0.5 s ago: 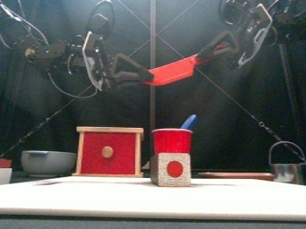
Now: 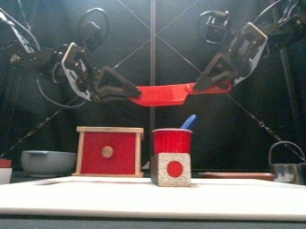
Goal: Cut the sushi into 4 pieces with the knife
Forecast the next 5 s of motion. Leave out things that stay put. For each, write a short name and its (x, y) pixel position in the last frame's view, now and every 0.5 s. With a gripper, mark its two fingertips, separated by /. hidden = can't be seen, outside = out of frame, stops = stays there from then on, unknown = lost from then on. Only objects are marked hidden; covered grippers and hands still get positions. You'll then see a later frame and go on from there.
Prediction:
red plastic knife: (178, 94) (177, 112) (176, 130) (175, 138) (175, 142) (175, 144) (177, 166) (175, 160) (176, 139) (179, 135) (182, 140)
left gripper: (142, 95)/(140, 93) (139, 111)/(137, 109) (136, 127)/(134, 124) (136, 135)/(134, 133) (136, 142)/(134, 140) (134, 144)/(133, 142) (135, 169)/(134, 166) (136, 163)/(135, 160) (137, 139)/(135, 136) (137, 136)/(136, 134) (140, 142)/(139, 139)
right gripper: (195, 89)/(194, 87) (196, 110)/(195, 108) (198, 131)/(196, 129) (199, 139)/(196, 137) (199, 144)/(196, 142) (199, 146)/(197, 143) (203, 168)/(199, 165) (198, 162)/(196, 159) (200, 140)/(198, 138) (205, 135)/(202, 133) (209, 141)/(205, 138)

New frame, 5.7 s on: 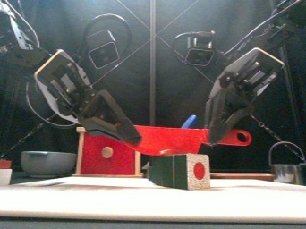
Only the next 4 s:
red plastic knife: (182, 140) (177, 140) (177, 157) (181, 147) (193, 134) (204, 132) (208, 136) (209, 146) (210, 167)
toy sushi roll: (180, 171) (182, 172) (190, 171) (192, 171) (192, 171) (192, 171) (193, 171) stops
left gripper: (142, 142)/(140, 139) (139, 146)/(137, 142) (136, 169)/(135, 166) (141, 156)/(140, 153) (150, 138)/(148, 135) (158, 136)/(156, 133) (160, 141)/(158, 137) (160, 151)/(158, 147) (158, 174)/(157, 170)
right gripper: (212, 144)/(207, 142) (207, 141)/(202, 139) (206, 153)/(201, 150) (207, 146)/(203, 144) (220, 135)/(215, 133) (235, 132)/(230, 131) (241, 138)/(236, 135) (243, 150)/(238, 147) (244, 172)/(238, 168)

